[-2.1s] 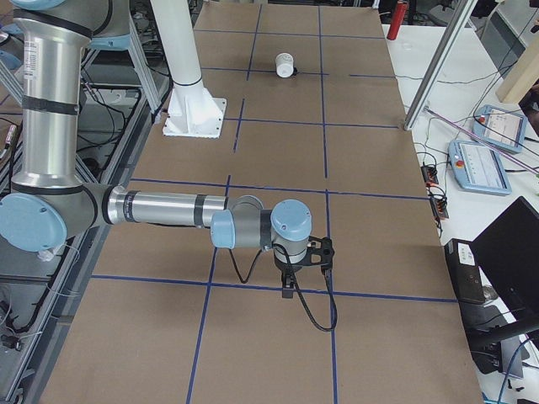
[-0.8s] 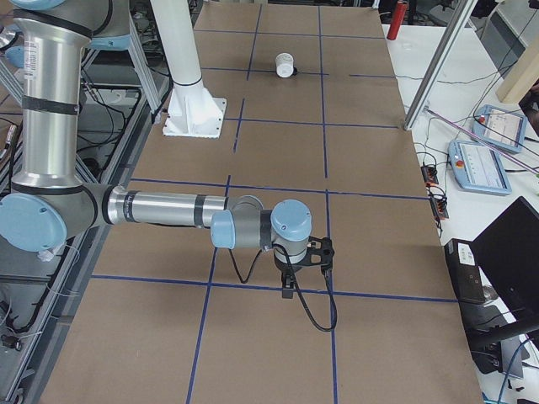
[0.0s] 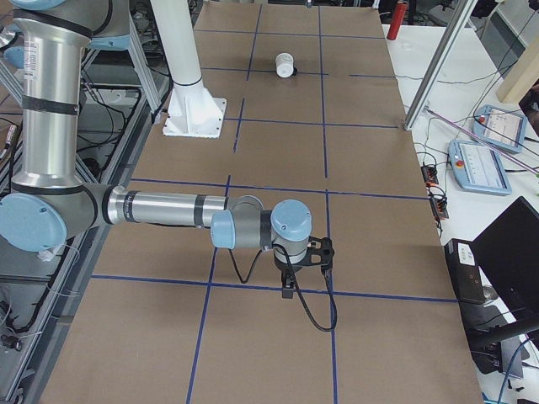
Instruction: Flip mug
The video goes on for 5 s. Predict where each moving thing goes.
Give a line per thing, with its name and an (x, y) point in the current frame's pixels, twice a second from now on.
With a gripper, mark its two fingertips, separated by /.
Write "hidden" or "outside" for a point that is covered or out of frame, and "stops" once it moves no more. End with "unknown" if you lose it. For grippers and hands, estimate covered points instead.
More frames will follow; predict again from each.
robot's left gripper: (306, 12)/(308, 13) (304, 22)/(307, 22) (300, 32)/(301, 30) (299, 45)/(302, 40) (292, 54)/(296, 46) (288, 55)/(292, 46) (288, 59)/(292, 49) (284, 61)/(288, 50) stops

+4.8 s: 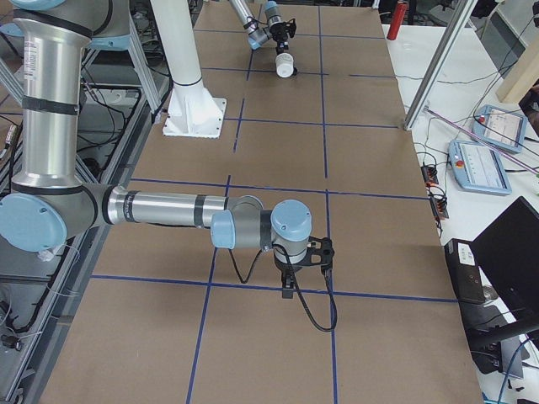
white mug: (286, 66) (286, 66) (287, 66) (288, 66) (290, 66) (294, 69) (301, 75) (308, 88) (300, 98) (293, 107) (291, 109)
robot's left gripper: (283, 63)/(285, 53) (286, 62)/(289, 51) (289, 62)/(291, 53) (290, 59)/(291, 59) (290, 58)/(291, 57) (295, 59)/(295, 58) (305, 69)/(305, 69) (315, 83)/(315, 83) (307, 97)/(308, 98) (301, 109)/(302, 110) (295, 110)/(295, 111)

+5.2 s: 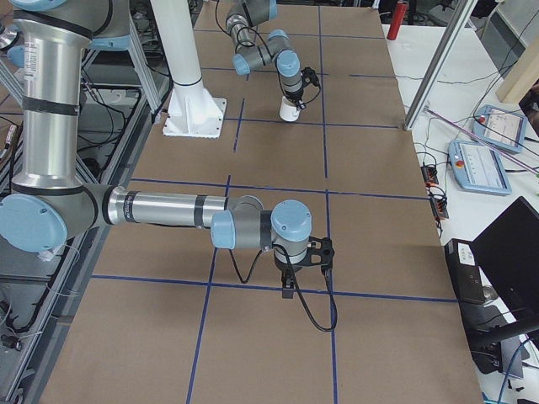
robot's left gripper: (297, 110)/(298, 111) (307, 110)/(307, 111) (305, 114)/(306, 115) (301, 115)/(304, 120) (298, 104)/(306, 118) (306, 86)/(313, 99) (312, 63)/(318, 74) (322, 46)/(328, 55) (324, 32)/(326, 41) (322, 9)/(320, 18) outside

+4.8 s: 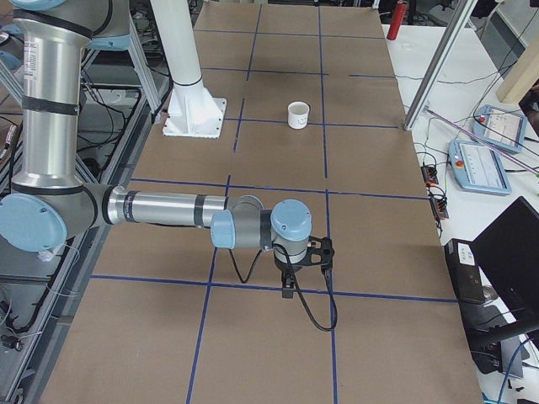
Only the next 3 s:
robot's left gripper: outside/(314, 7) outside outside outside outside outside outside

